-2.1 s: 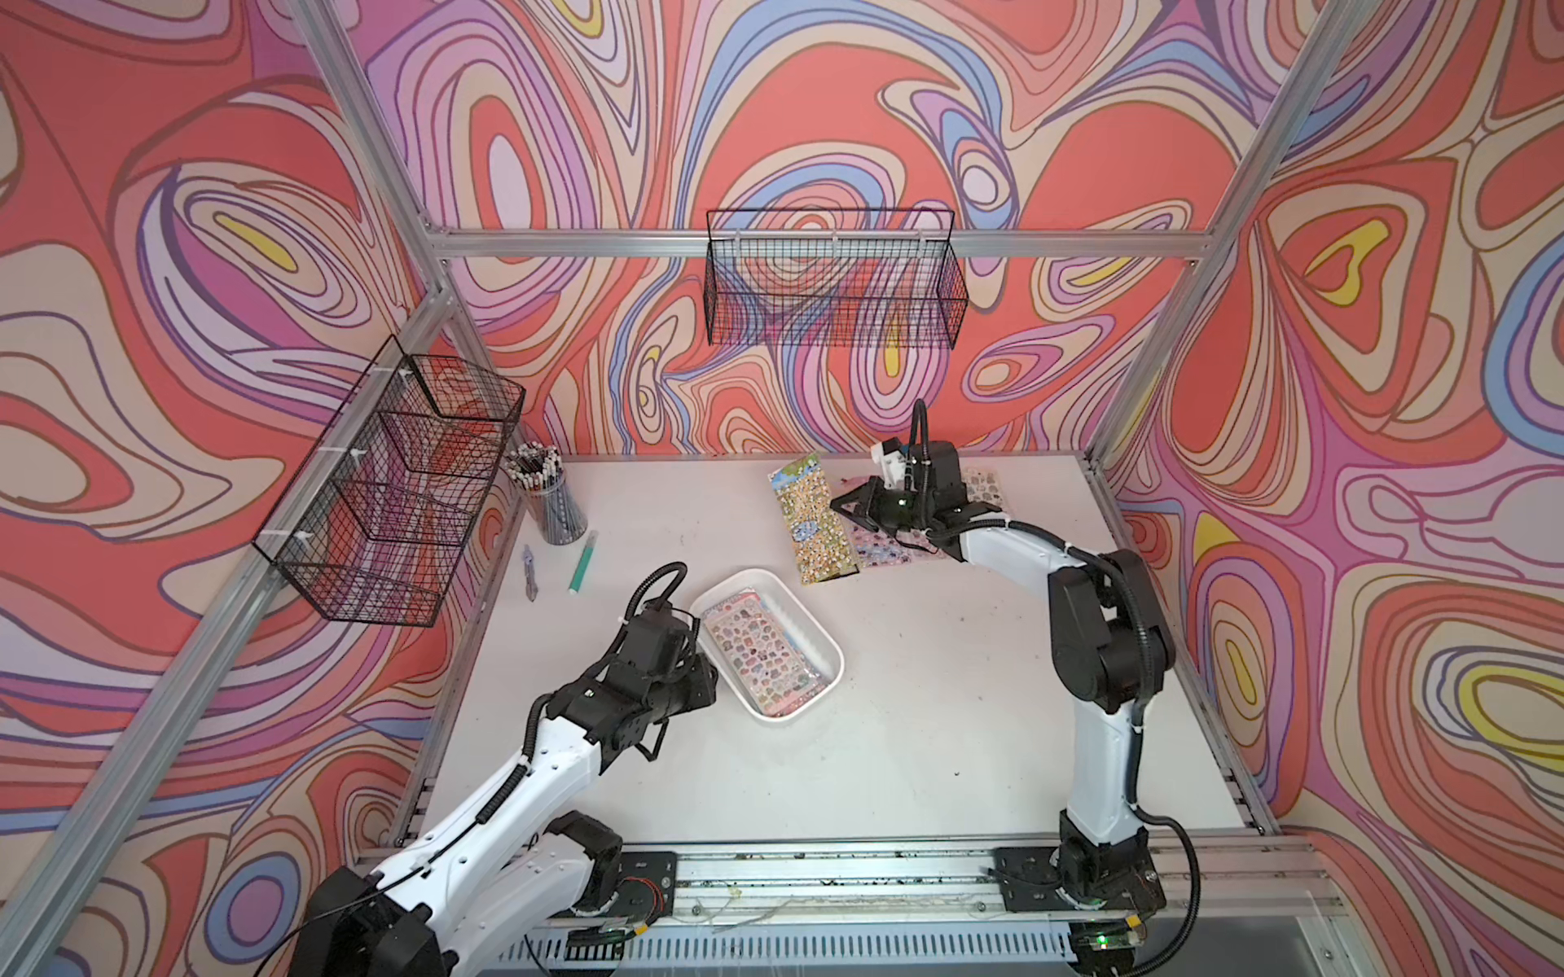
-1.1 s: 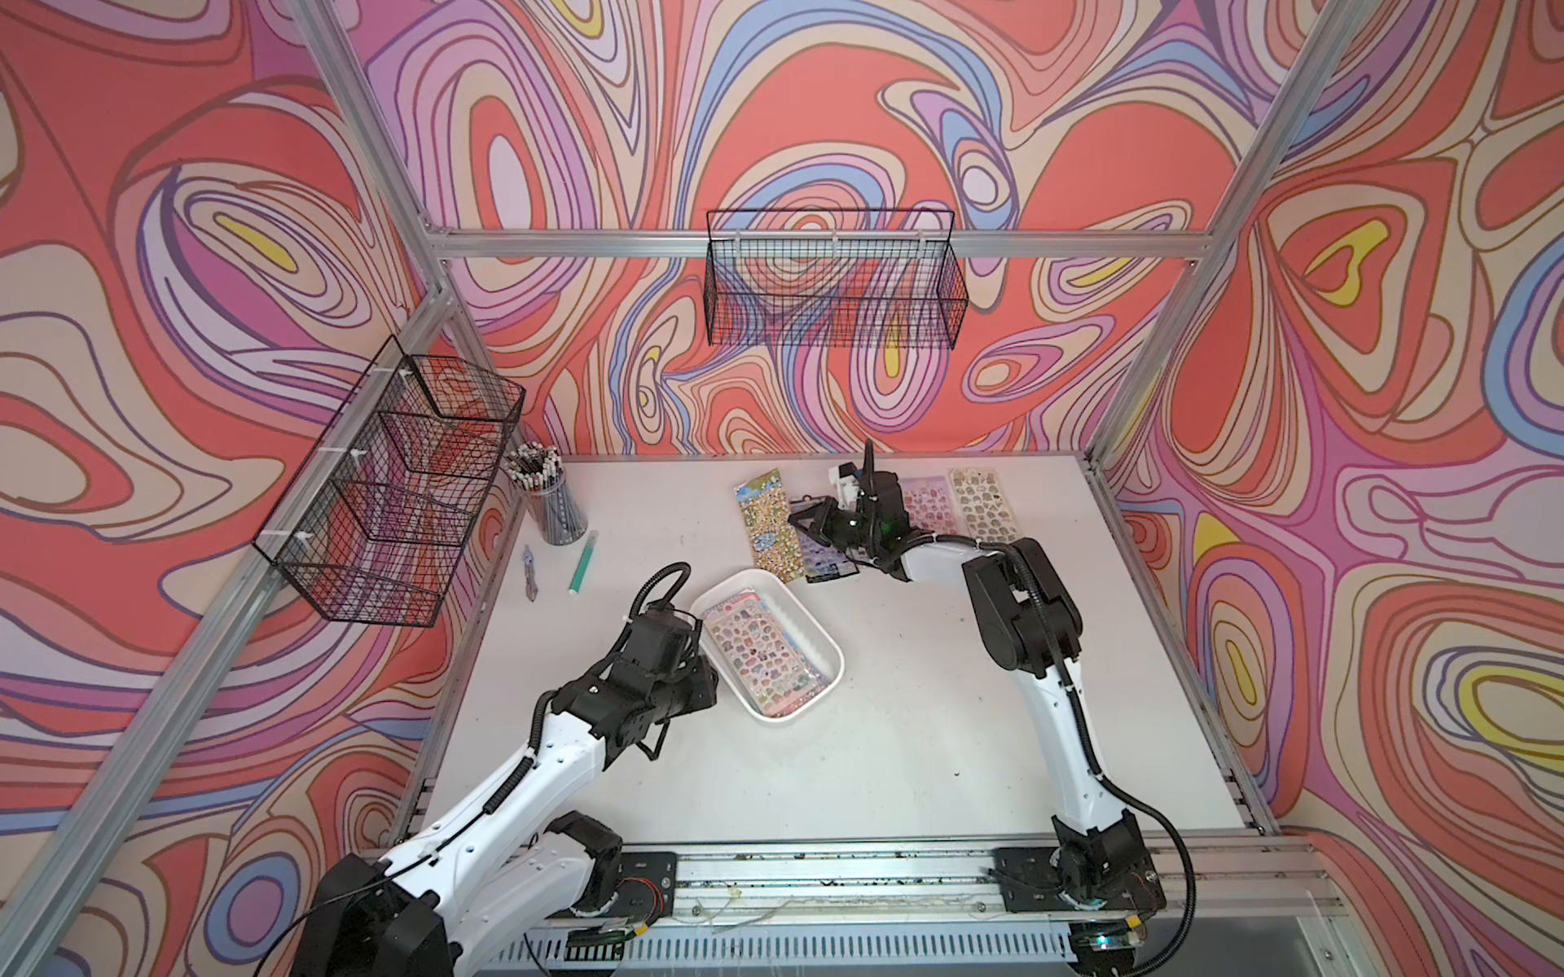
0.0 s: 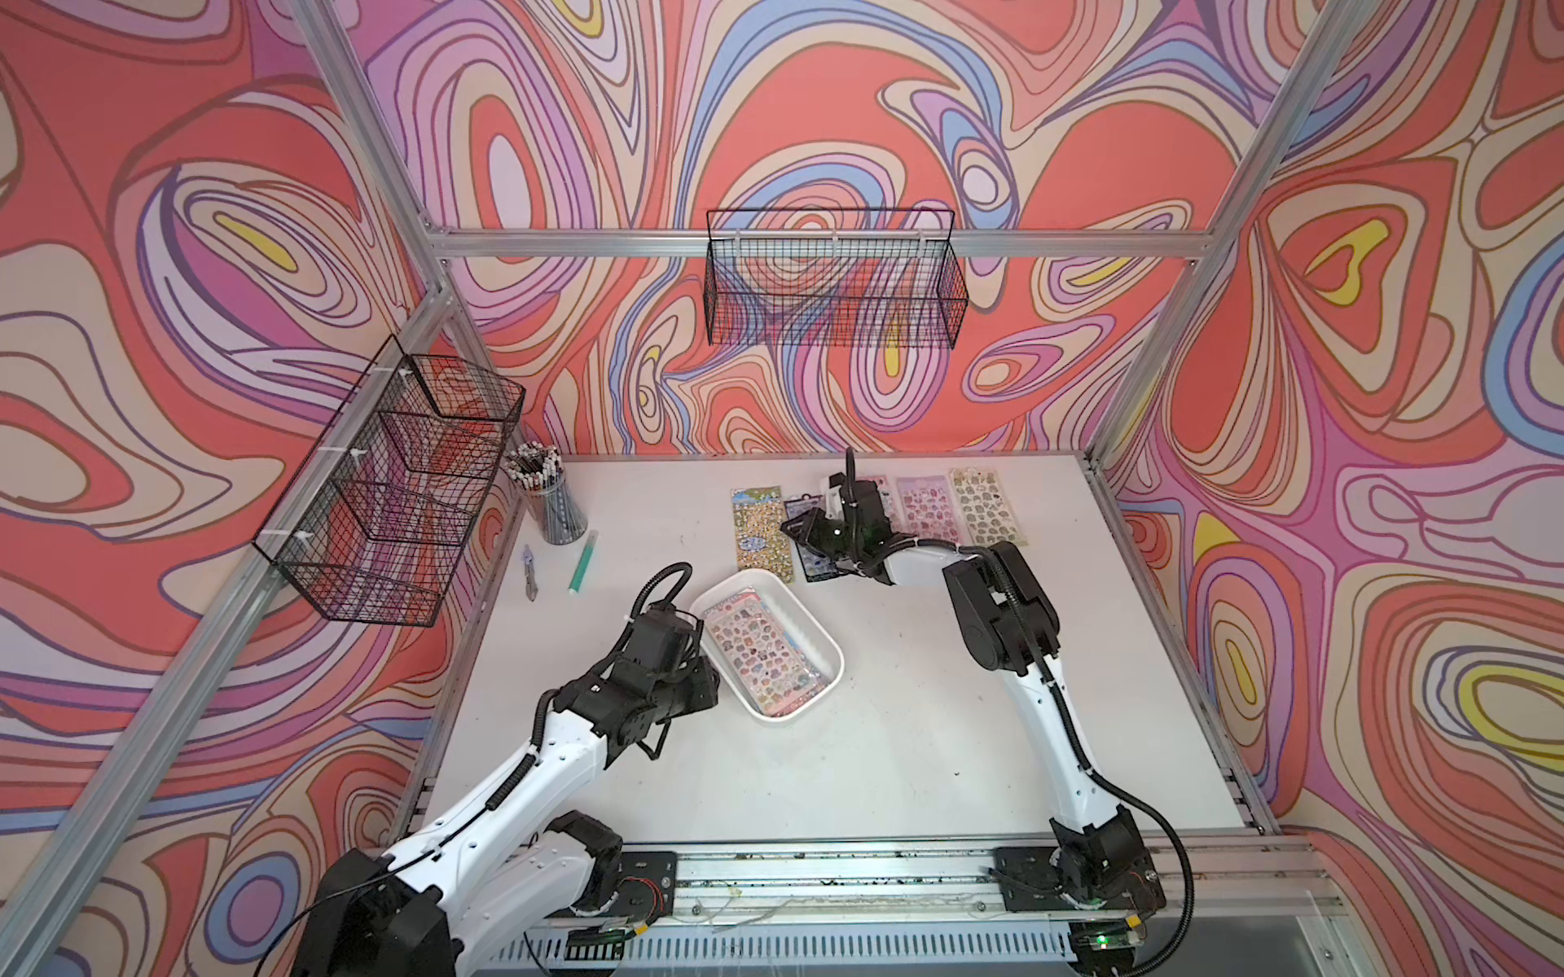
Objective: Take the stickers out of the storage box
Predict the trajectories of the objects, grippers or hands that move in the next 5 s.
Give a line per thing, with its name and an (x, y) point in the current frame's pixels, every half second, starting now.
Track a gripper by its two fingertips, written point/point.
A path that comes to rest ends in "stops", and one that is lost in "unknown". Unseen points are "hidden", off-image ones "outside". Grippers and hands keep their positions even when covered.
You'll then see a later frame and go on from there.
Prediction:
white storage box: (767, 645) (767, 645) (767, 645) (767, 645) (767, 645) (772, 643) (786, 641) (811, 626) (846, 625) (871, 657) (872, 659)
pink sticker sheet: (760, 650) (760, 650) (760, 650) (760, 650) (760, 650) (765, 648) (779, 646) (805, 629) (841, 629) (868, 660) (870, 662)
robot's left gripper: (695, 684)/(717, 679) (696, 684)/(718, 678) (699, 678)/(721, 672) (698, 660)/(729, 652) (686, 655)/(718, 648) (680, 663)/(712, 655) (682, 663)/(713, 656) (682, 656)/(712, 649) (737, 645)/(765, 644) (813, 646)/(841, 648) (833, 650)/(866, 651)
robot's right gripper: (781, 525)/(788, 529) (782, 518)/(796, 524) (796, 512)/(810, 516) (825, 547)/(845, 545) (797, 604)/(818, 597) (804, 618)/(807, 617) (829, 631)/(829, 631) (842, 623)/(842, 623) (890, 624)/(890, 624) (911, 656)/(911, 656) (910, 660)/(910, 660)

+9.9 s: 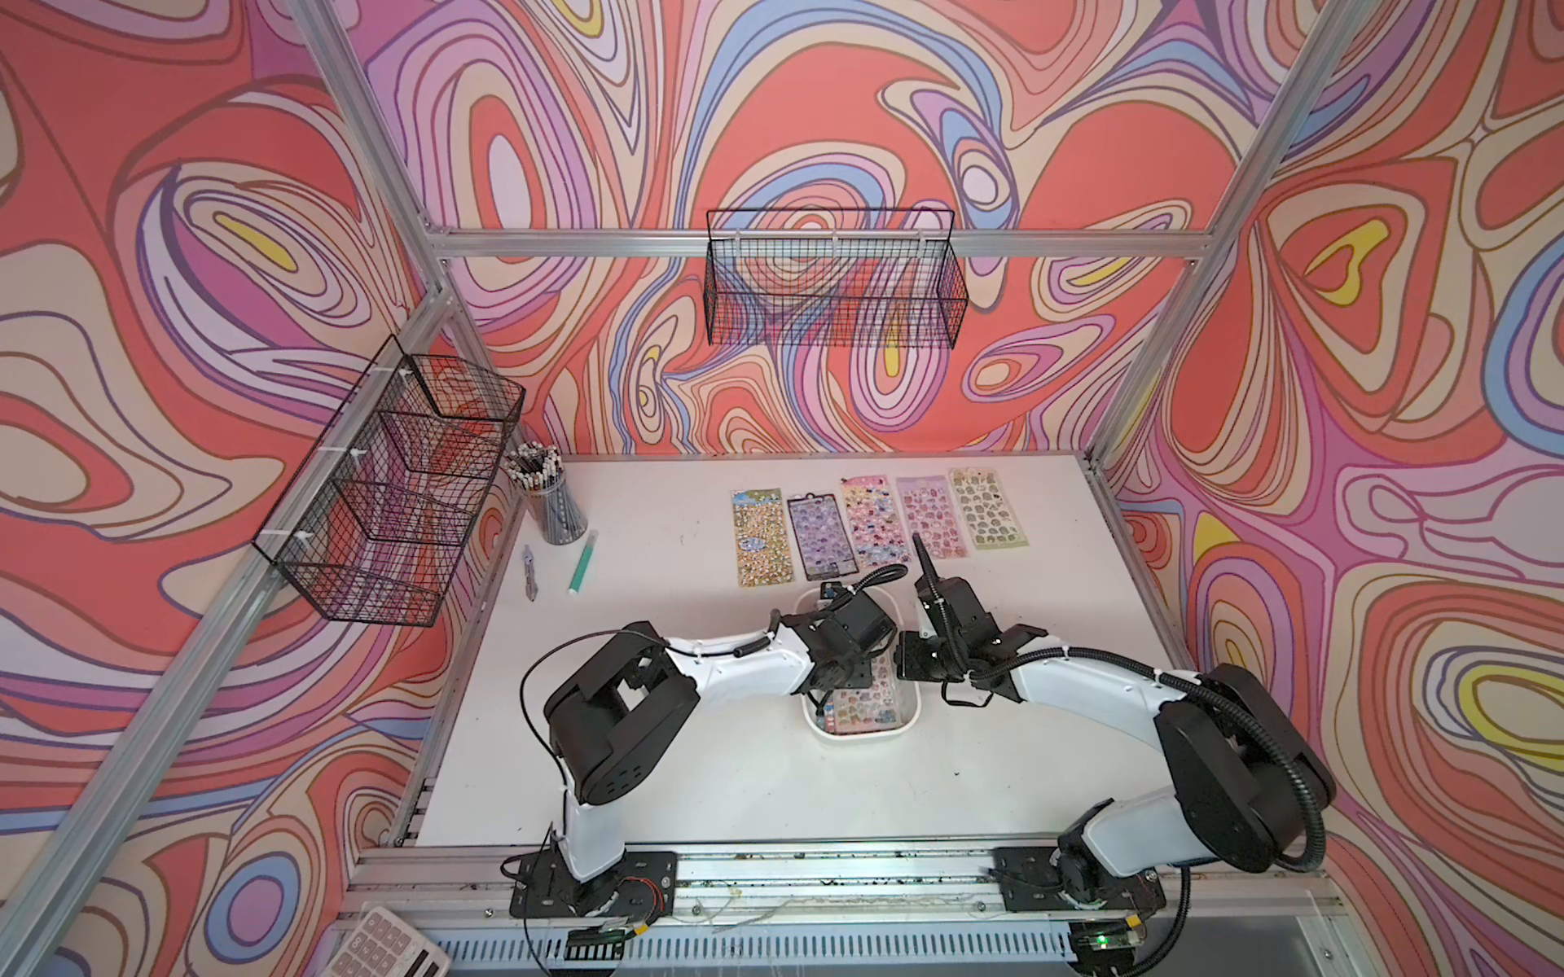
pink sticker sheet: (865, 662) (869, 659) (872, 657) (874, 657) (875, 657) (845, 628) (795, 579) (752, 552) (719, 541) (712, 536) (705, 531)
robot's left gripper: (829, 667)/(860, 667) (835, 668)/(862, 664) (842, 664)/(863, 660) (844, 663)/(855, 661) (850, 655)/(850, 655) (845, 635)/(845, 635) (792, 576)/(792, 576) (713, 523)/(713, 523) (701, 521)/(701, 521) (692, 534)/(692, 534) (685, 517)/(685, 517)

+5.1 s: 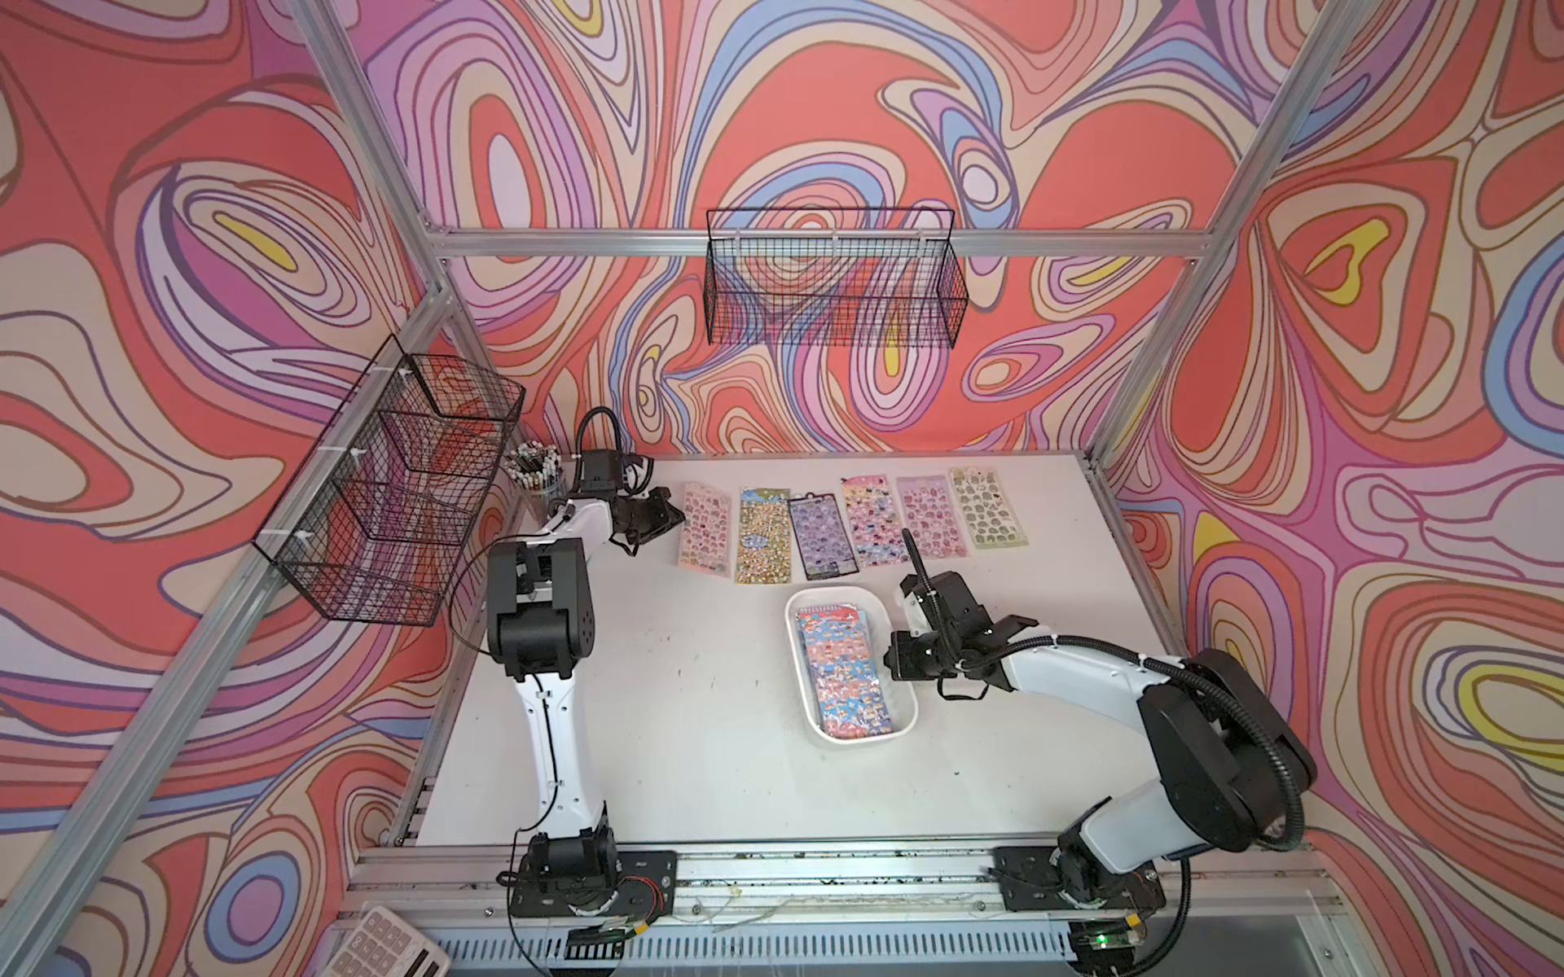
robot's left gripper: (685, 517)/(685, 517) (671, 529)/(685, 521) (652, 502)/(678, 493) (745, 520)/(775, 519) (819, 608)/(850, 615) (833, 644)/(864, 652) (831, 656)/(861, 664) (834, 678)/(864, 686) stops
robot's right gripper: (886, 662)/(886, 662) (884, 660)/(884, 660) (887, 661)/(887, 661) (903, 672)/(903, 672) (908, 675)/(908, 675) (896, 675)/(897, 675) (907, 674)/(907, 674) (915, 676)/(915, 676) (915, 676)/(915, 676) (915, 677)/(916, 678) (909, 663)/(920, 665)

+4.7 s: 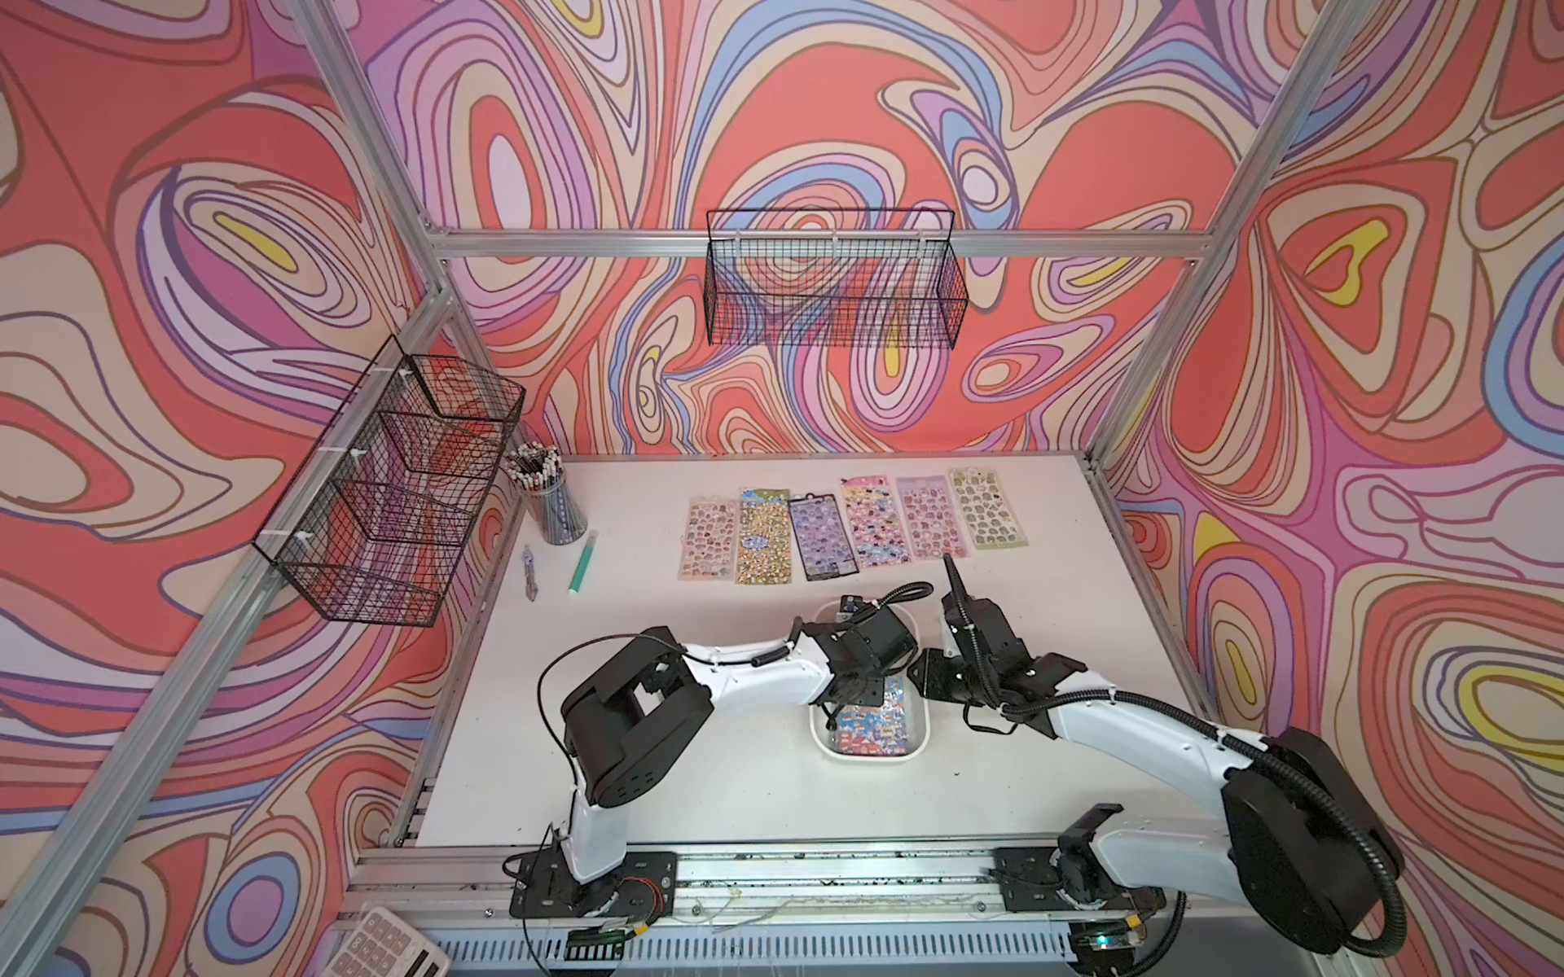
robot's left gripper: (838, 681)/(869, 684) (835, 679)/(866, 681) (828, 669)/(862, 671) (830, 673)/(865, 674) (834, 675)/(867, 674) (830, 666)/(863, 664) (821, 672)/(853, 669) (826, 676)/(854, 673) (833, 676)/(846, 673) (839, 675)/(839, 675) (838, 659)/(838, 659)

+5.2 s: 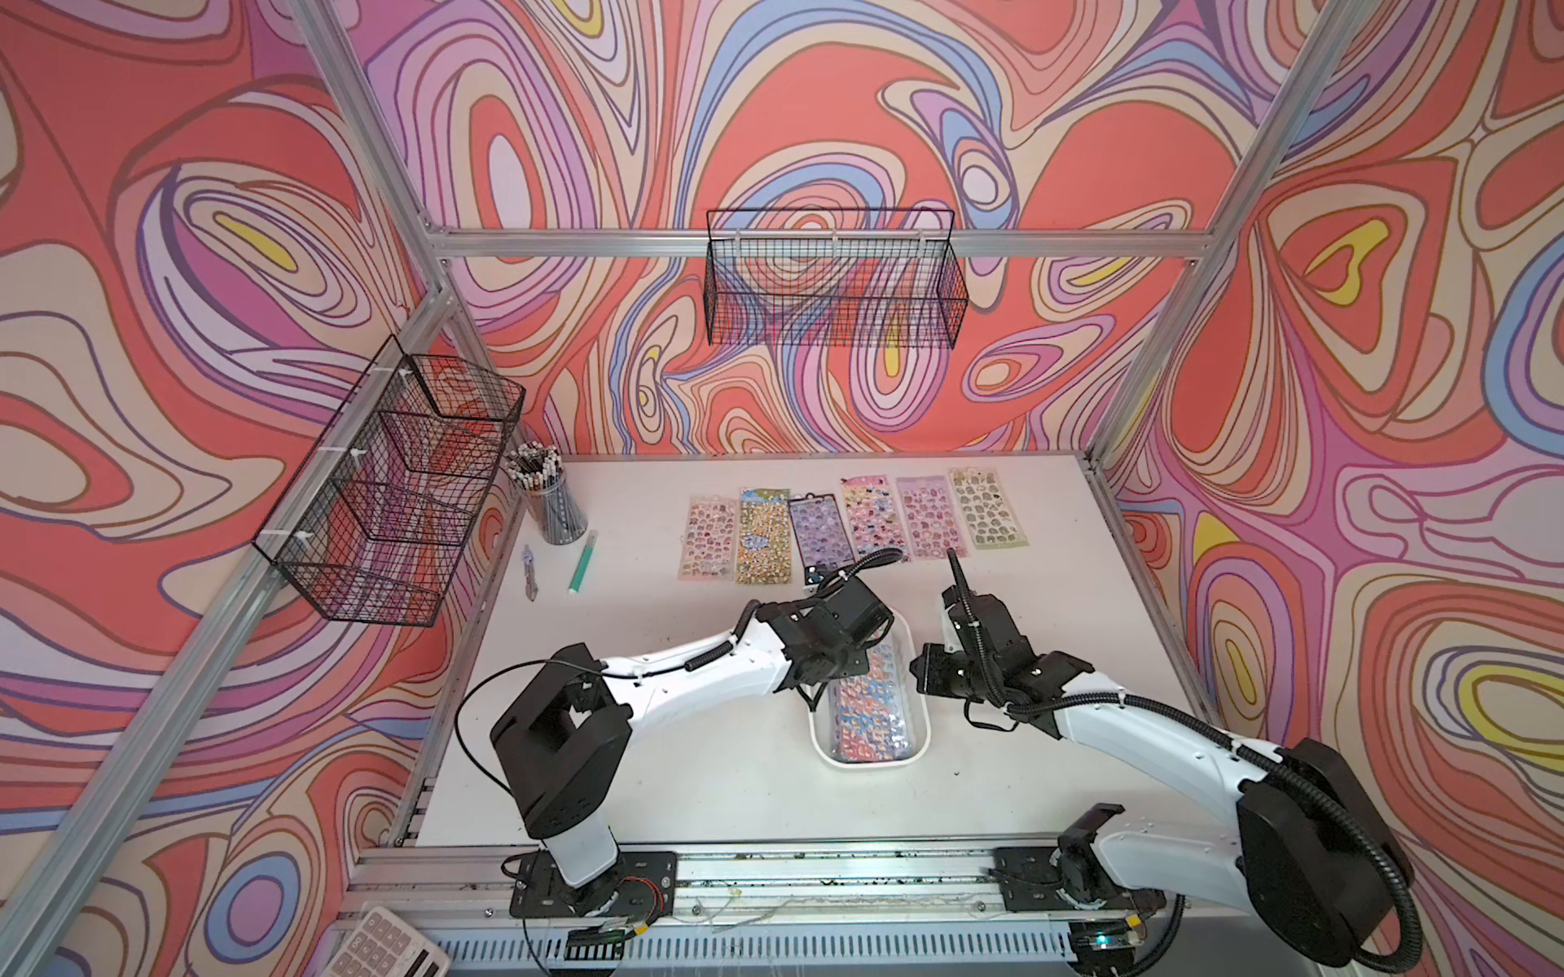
red and blue sticker sheet: (865, 686) (845, 669) (794, 629) (716, 629) (686, 628) (679, 612) (672, 595) hidden hidden hidden hidden
robot's left gripper: (840, 653)/(840, 653) (841, 618)/(841, 618) (781, 583)/(781, 583) (688, 614)/(688, 614) (661, 559)/(661, 559) (649, 553)/(649, 553) (667, 585)/(694, 586) (685, 574)/(717, 584) (684, 579)/(712, 593) (685, 577)/(701, 587) (685, 582)/(691, 585)

